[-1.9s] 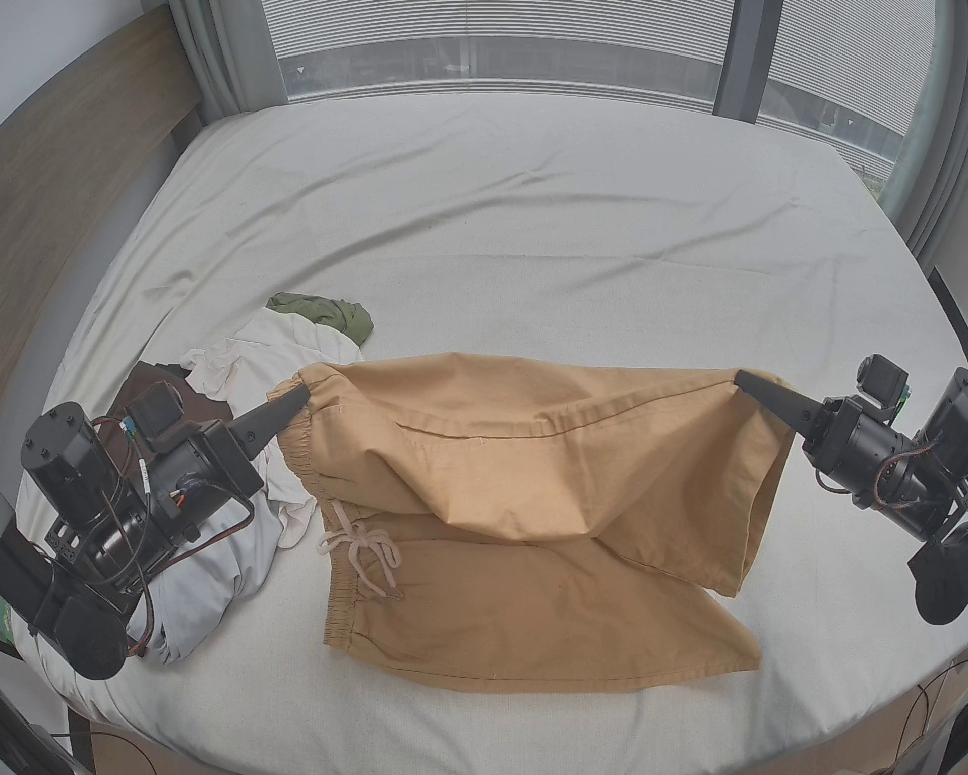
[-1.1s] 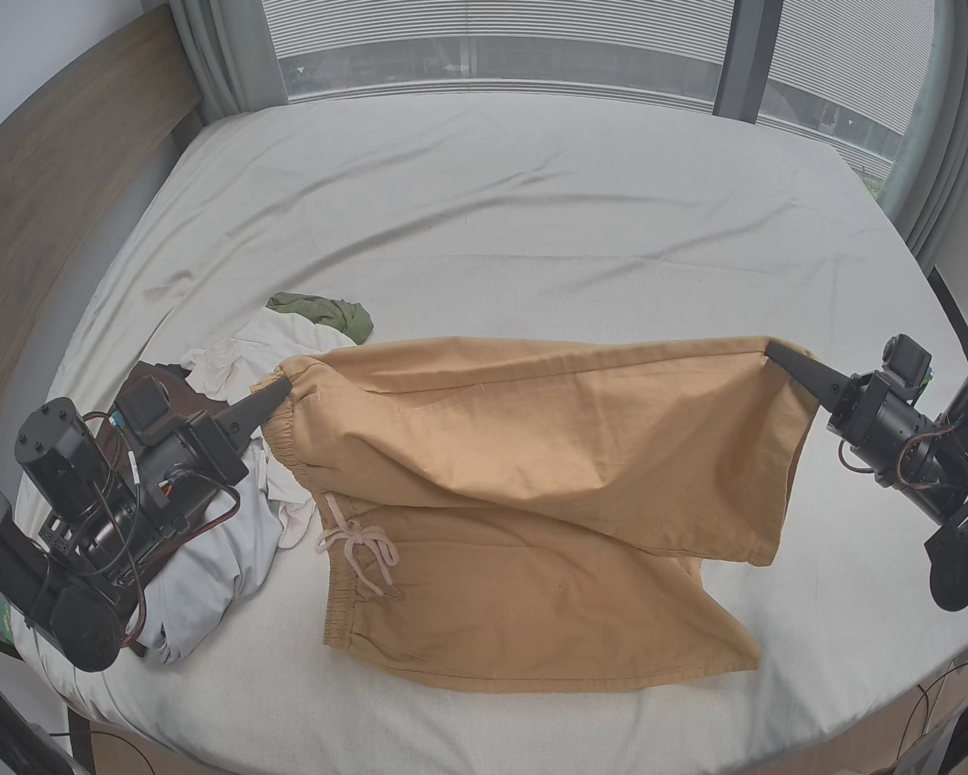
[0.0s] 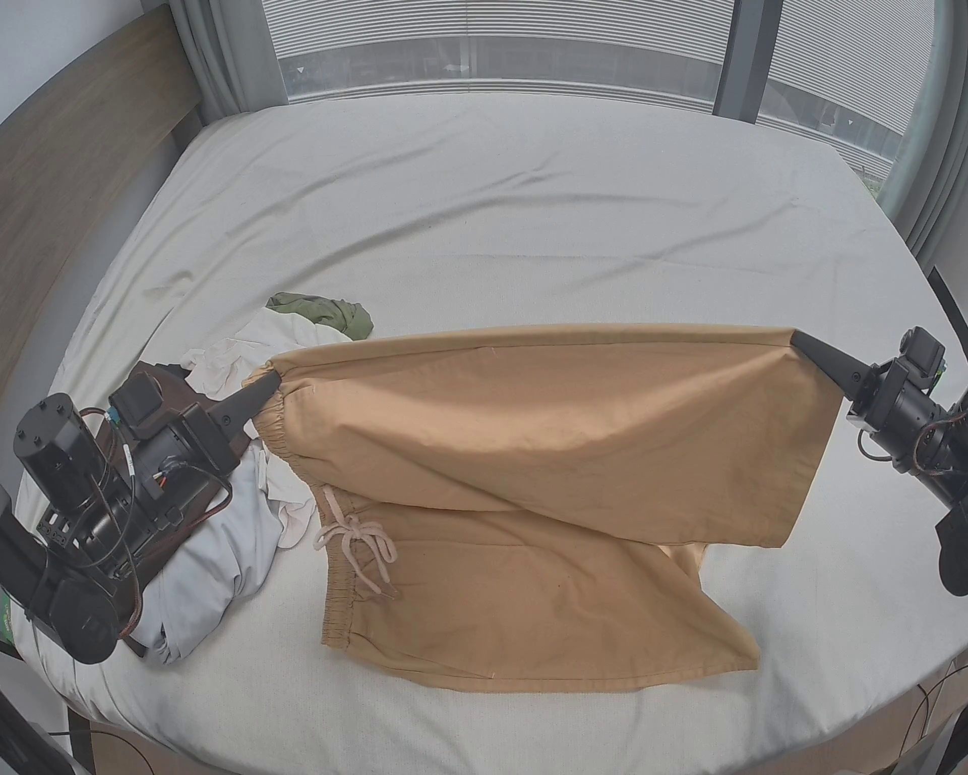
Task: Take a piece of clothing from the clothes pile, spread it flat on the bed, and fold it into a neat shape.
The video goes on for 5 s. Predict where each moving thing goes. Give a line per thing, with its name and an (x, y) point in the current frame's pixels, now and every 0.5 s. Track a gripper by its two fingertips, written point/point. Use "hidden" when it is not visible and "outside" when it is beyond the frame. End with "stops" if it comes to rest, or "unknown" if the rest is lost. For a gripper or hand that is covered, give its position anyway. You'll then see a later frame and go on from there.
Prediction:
tan drawstring shorts: (548, 496) (543, 491) (536, 485) (534, 492) (532, 492) (529, 488) (526, 491) (525, 492) (520, 510) stops
robot's left gripper: (268, 376)/(270, 375) (266, 364)/(268, 363) (277, 359)/(279, 358) (304, 362)/(306, 361) (316, 355)/(319, 354) (313, 344)/(315, 342) (316, 349)/(318, 348) (316, 350)/(322, 345) (301, 359)/(337, 332) (288, 405)/(325, 378) (274, 462)/(321, 472)
robot's right gripper: (801, 330)/(801, 330) (798, 320)/(798, 321) (772, 313)/(772, 314) (750, 315)/(750, 316) (731, 301)/(731, 302) (712, 293)/(713, 294) (696, 297)/(697, 298) (688, 296)/(689, 298) (677, 290)/(692, 313) (701, 377)/(723, 391) (727, 443)/(752, 449)

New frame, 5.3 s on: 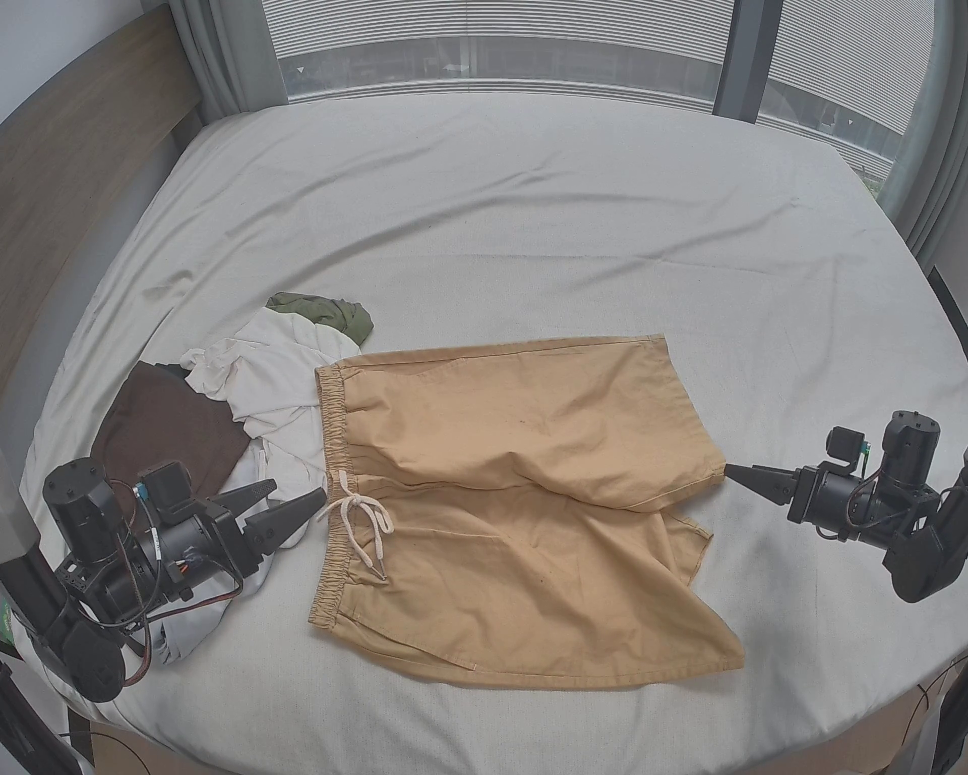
robot's left gripper: (273, 484)/(320, 496) (279, 492)/(327, 507) (280, 494)/(328, 508) (282, 494)/(330, 509) (282, 494)/(330, 508) (284, 495)/(332, 510) (285, 495)/(333, 511) (284, 499)/(333, 513) (289, 533)/(337, 548) (293, 557)/(340, 572) (293, 565)/(341, 578)
robot's right gripper: (727, 470)/(754, 469) (709, 516)/(737, 516) (695, 538)/(725, 537) (684, 541)/(714, 538) (688, 543)/(704, 541) (699, 534)/(701, 533) (721, 504)/(723, 504) (727, 496)/(729, 496) (715, 493)/(745, 494) (723, 478)/(752, 480) (732, 463)/(760, 465)

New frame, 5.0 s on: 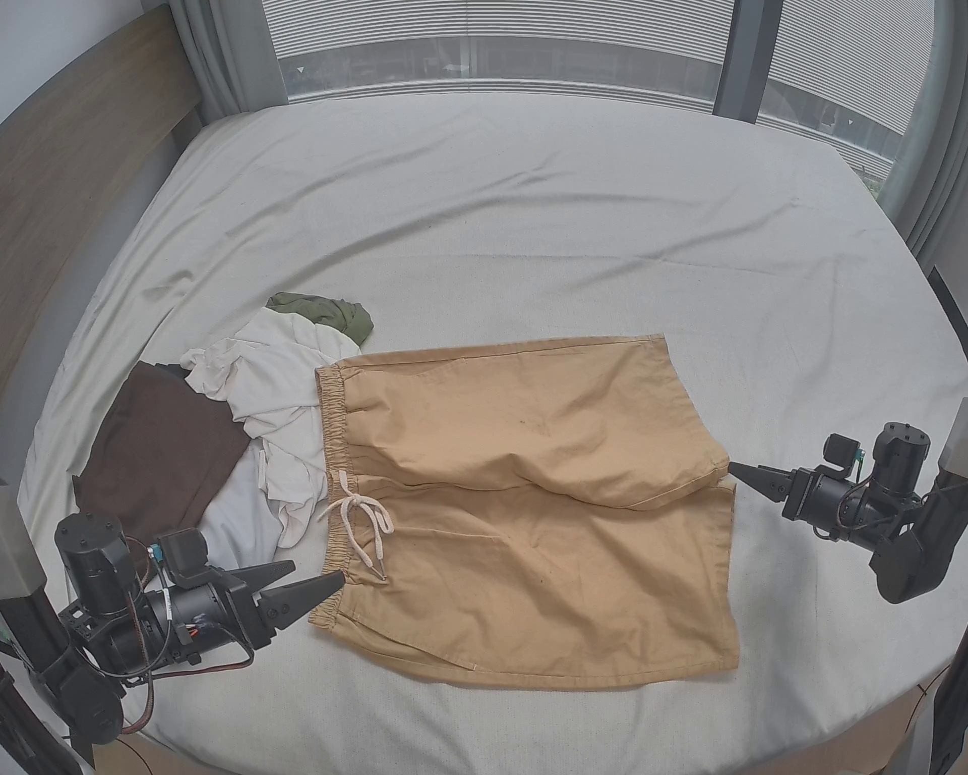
robot's left gripper: (293, 565)/(341, 578) (295, 595)/(348, 601) (298, 621)/(352, 624) (307, 615)/(353, 615) (328, 610)/(332, 610) (327, 610)/(332, 610) (329, 611)/(333, 611) (329, 610)/(333, 610) (325, 611)/(329, 611) (321, 647)/(325, 647) (315, 644)/(319, 644)
robot's right gripper: (732, 463)/(760, 465) (730, 466)/(758, 468) (728, 466)/(756, 468) (728, 466)/(756, 468) (728, 486)/(757, 487) (714, 601)/(749, 586) (703, 661)/(738, 641) (715, 657)/(721, 654) (714, 663)/(716, 662) (712, 678)/(714, 676) (711, 685)/(713, 684)

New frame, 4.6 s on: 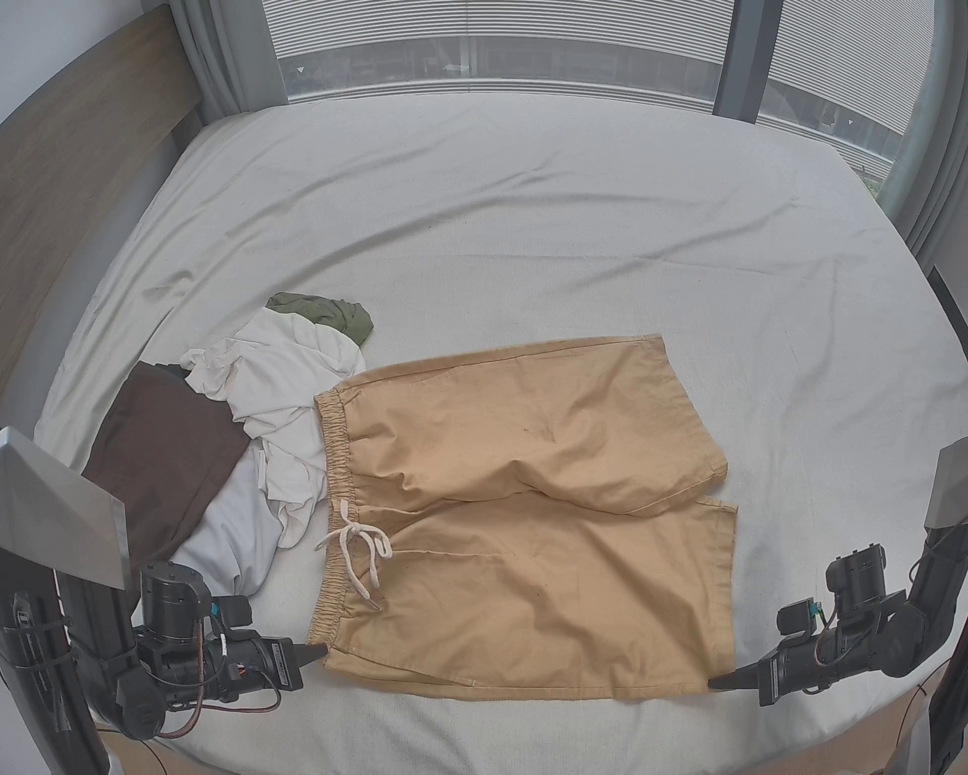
tan drawstring shorts: (528, 525) (529, 528) (529, 506) (529, 483) (535, 464) (537, 450) (534, 441) (532, 436) (535, 430) (540, 421) (540, 415)
robot's left gripper: (320, 652)/(324, 652) (315, 629)/(319, 630) (327, 587)/(331, 587) (337, 523)/(341, 522) (320, 490)/(324, 489) (315, 473)/(318, 472) (304, 451)/(308, 449) (301, 442)/(305, 440) (304, 433)/(307, 431) stops
robot's right gripper: (711, 681)/(713, 680) (711, 678)/(713, 677) (724, 590)/(726, 589) (733, 525)/(735, 524) (737, 474)/(739, 474) (730, 425)/(732, 425) (719, 386)/(721, 386) (711, 358)/(713, 359) (706, 330)/(708, 330) (711, 301)/(713, 302) (710, 298)/(712, 299)

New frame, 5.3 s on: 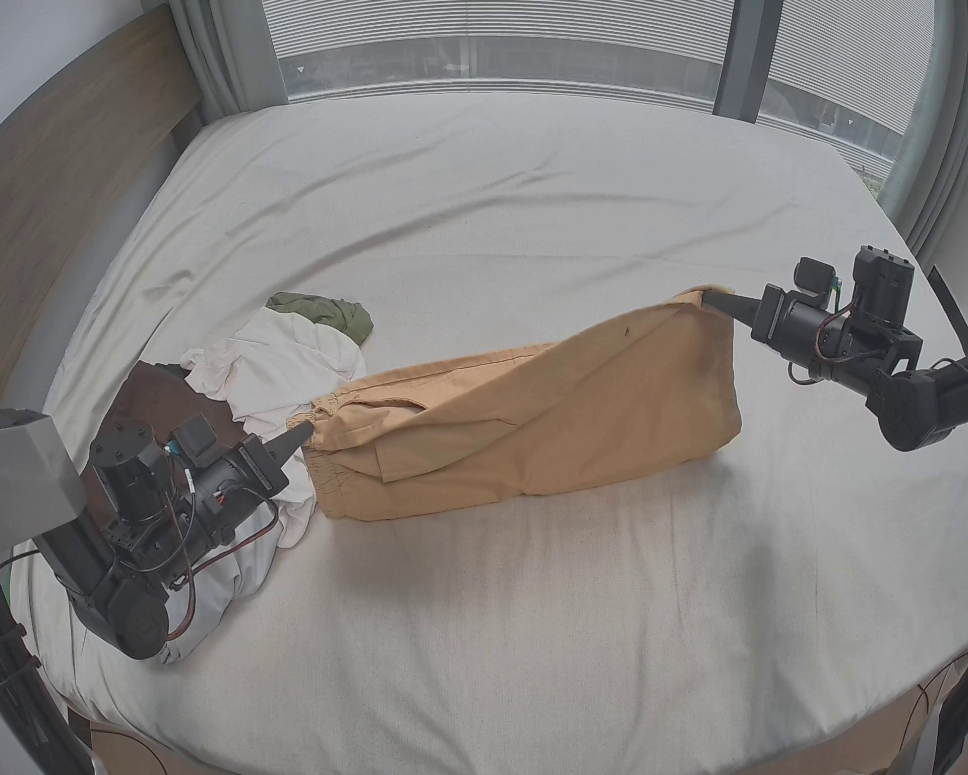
robot's left gripper: (306, 427)/(309, 425) (305, 412)/(308, 410) (312, 407)/(315, 405) (312, 402)/(315, 399) (294, 411)/(330, 382) (286, 401)/(326, 364) (303, 441)/(350, 419) (310, 468)/(362, 455) (309, 470)/(362, 457) (301, 464)/(353, 450) (300, 464)/(352, 449)
robot's right gripper: (706, 290)/(708, 291) (691, 291)/(693, 292) (684, 300)/(686, 301) (678, 308)/(680, 309) (663, 291)/(697, 308) (667, 321)/(709, 341) (672, 400)/(717, 419) (637, 441)/(687, 457) (605, 448)/(656, 472) (595, 419)/(642, 449) (600, 427)/(629, 445)

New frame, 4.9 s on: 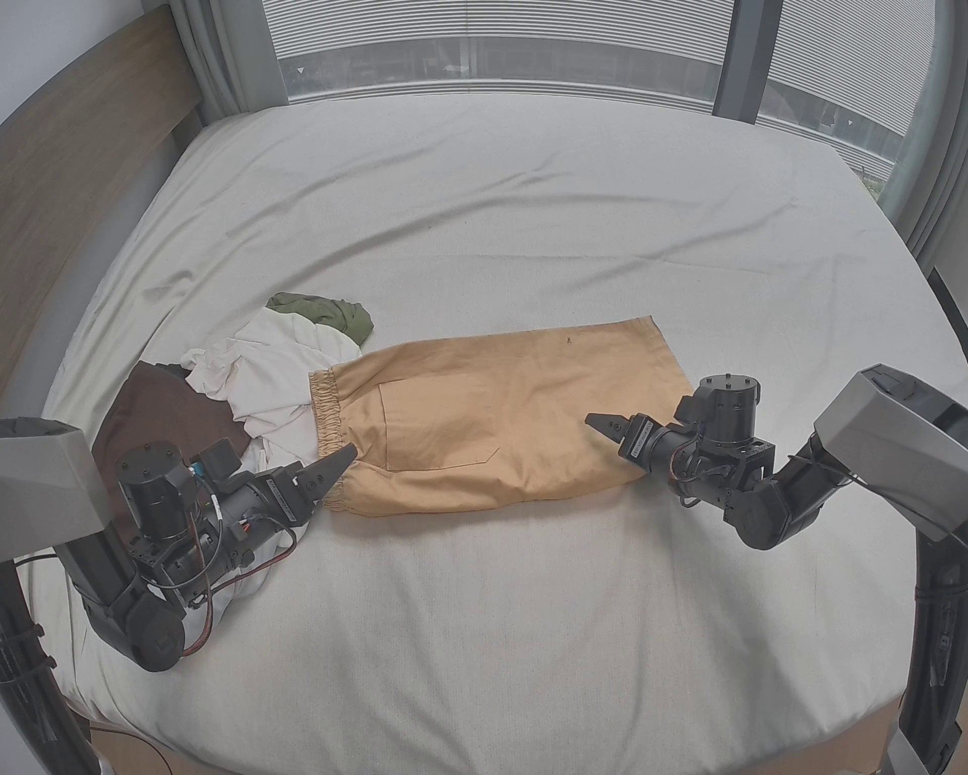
tan drawstring shorts: (520, 418) (525, 422) (538, 442) (558, 476) (566, 490) (572, 502) (576, 510) stops
robot's left gripper: (300, 464)/(352, 449) (300, 464)/(352, 449) (298, 464)/(349, 449) (298, 467)/(349, 451) (308, 480)/(360, 466) (324, 495)/(377, 484) (328, 497)/(381, 486) (337, 503)/(390, 491) (350, 518)/(404, 508) (363, 510)/(415, 495) (380, 503)/(426, 480)
robot's right gripper: (592, 418)/(638, 446) (612, 447)/(618, 449) (630, 481)/(635, 483) (660, 524)/(666, 525) (676, 549)/(682, 550) (658, 542)/(714, 551) (667, 563)/(721, 562) (680, 497)/(729, 504) (632, 406)/(679, 425) (655, 387)/(695, 413) (659, 386)/(698, 412)

